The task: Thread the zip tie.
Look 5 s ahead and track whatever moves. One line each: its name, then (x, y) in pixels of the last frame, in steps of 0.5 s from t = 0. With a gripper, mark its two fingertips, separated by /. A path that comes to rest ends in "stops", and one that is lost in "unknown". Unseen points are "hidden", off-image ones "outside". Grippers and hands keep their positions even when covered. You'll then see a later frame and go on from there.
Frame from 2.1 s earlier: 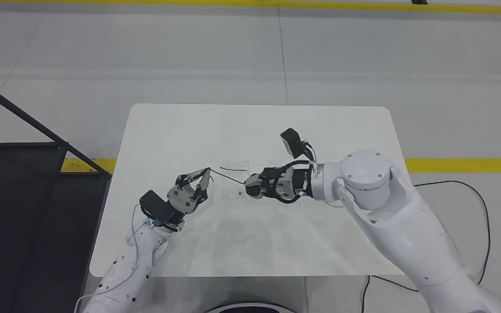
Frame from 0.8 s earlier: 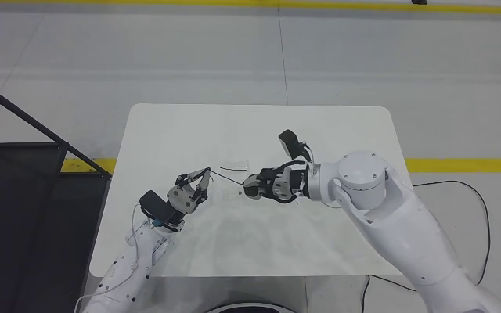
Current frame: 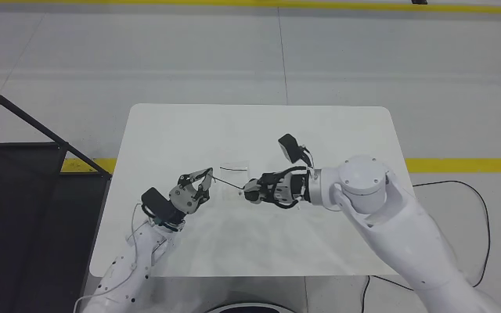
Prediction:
black zip tie: (229, 183) (230, 187) (230, 185) (231, 182) (232, 181) (232, 180) (231, 177) (230, 175) stops
robot's right gripper: (244, 187)/(244, 188) (248, 193)/(249, 193) (246, 189)/(246, 189) (247, 187)/(247, 187) (248, 187)/(248, 187) (247, 185)/(247, 185) (245, 179)/(245, 180) (243, 175)/(243, 176) (244, 178)/(244, 178) (244, 179)/(245, 179) (242, 173)/(242, 173)

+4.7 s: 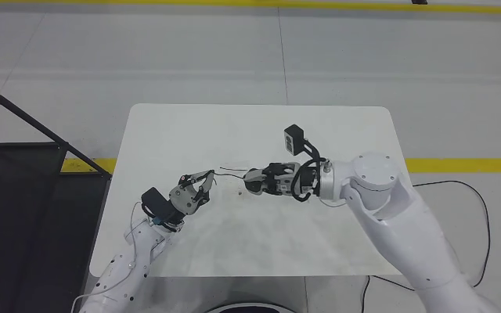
black zip tie: (231, 175) (229, 170) (228, 170) (227, 173) (226, 175) (224, 176) (222, 177) (219, 178) (220, 174) stops
robot's right gripper: (244, 177)/(244, 177) (241, 173)/(241, 173) (241, 173)/(241, 173) (239, 175)/(239, 175) (236, 181)/(236, 181) (236, 186)/(236, 186) (235, 187)/(235, 187) (232, 185)/(233, 185) (230, 178)/(230, 178) stops

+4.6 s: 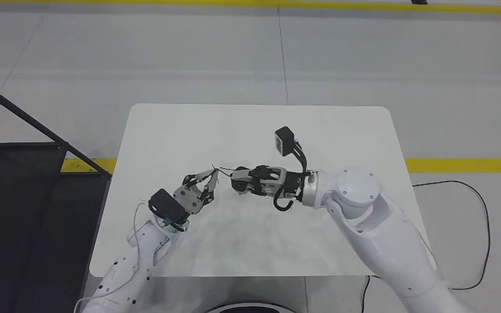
black zip tie: (222, 171) (222, 172) (222, 172) (221, 173) (218, 176) (214, 178) (208, 175) (209, 173) (222, 178) (228, 180) (229, 179)
black zip tie: (217, 177) (217, 176) (216, 176) (215, 175) (213, 176) (210, 176) (210, 177) (207, 174) (217, 175) (223, 175) (225, 176)
robot's left gripper: (217, 168)/(218, 168) (217, 167)/(218, 167) (217, 167)/(217, 167) (215, 166)/(215, 166) (210, 164)/(210, 164) (207, 167)/(208, 167) (206, 165)/(206, 166) (205, 161)/(205, 162) (218, 164)/(219, 164) (227, 168)/(227, 168) (227, 168)/(227, 168)
robot's right gripper: (231, 175)/(231, 175) (233, 179)/(233, 179) (233, 177)/(233, 177) (234, 173)/(234, 173) (239, 159)/(249, 185) (270, 165)/(264, 187) (269, 170)/(263, 189) (266, 177)/(264, 180) (254, 196)/(255, 186) (237, 193)/(242, 184) (233, 191)/(236, 187)

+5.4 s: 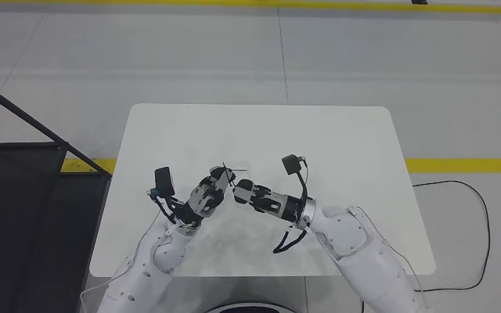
black zip tie: (230, 179) (229, 180) (230, 179) (238, 177) (240, 192) (242, 207) (241, 218) (235, 214) (233, 211) (233, 209) (233, 206)
black zip tie: (228, 175) (228, 175) (227, 172) (226, 163) (229, 181) (232, 198) (232, 212) (226, 208) (225, 206) (223, 204) (222, 202)
robot's left gripper: (230, 168)/(230, 168) (230, 170)/(230, 170) (229, 170)/(229, 170) (216, 163)/(226, 194) (216, 166)/(204, 194) (216, 171)/(196, 195) (235, 189)/(198, 197) (235, 200)/(194, 193) (234, 200)/(211, 194) (233, 201)/(215, 196) (225, 198)/(225, 198)
robot's right gripper: (233, 190)/(235, 187) (233, 187)/(235, 185) (234, 185)/(234, 185) (242, 179)/(242, 179) (253, 201)/(253, 201) (260, 212)/(260, 212) (249, 227)/(249, 227) (243, 218)/(243, 217) stops

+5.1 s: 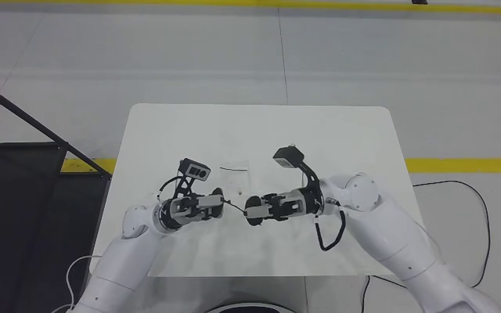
black zip tie: (233, 205) (244, 201) (247, 205) (248, 212) (249, 218) (249, 207) (248, 198) (254, 177) (247, 178) (238, 185) (240, 185)
black zip tie: (222, 201) (220, 197) (219, 198) (218, 201) (217, 204) (231, 188) (236, 180) (253, 160) (246, 162) (239, 169) (241, 168)
robot's left gripper: (225, 198)/(224, 198) (221, 192)/(220, 192) (223, 193)/(222, 193) (222, 193)/(222, 193) (224, 192)/(219, 192) (200, 174)/(170, 186) (196, 173)/(170, 186) (191, 169)/(167, 180) (184, 167)/(158, 178) stops
robot's right gripper: (244, 213)/(244, 213) (260, 205)/(259, 205) (270, 204)/(269, 204) (273, 204)/(272, 204) (266, 219)/(265, 219) (266, 214)/(266, 214) (258, 202)/(258, 202) (262, 185)/(263, 185) (252, 184)/(253, 184) (245, 190)/(246, 189) (240, 194)/(246, 188)

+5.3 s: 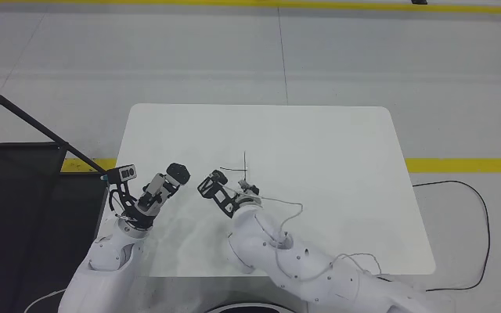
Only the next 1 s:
robot's right gripper: (236, 194)/(247, 184) (224, 195)/(268, 166) (263, 176)/(319, 162)

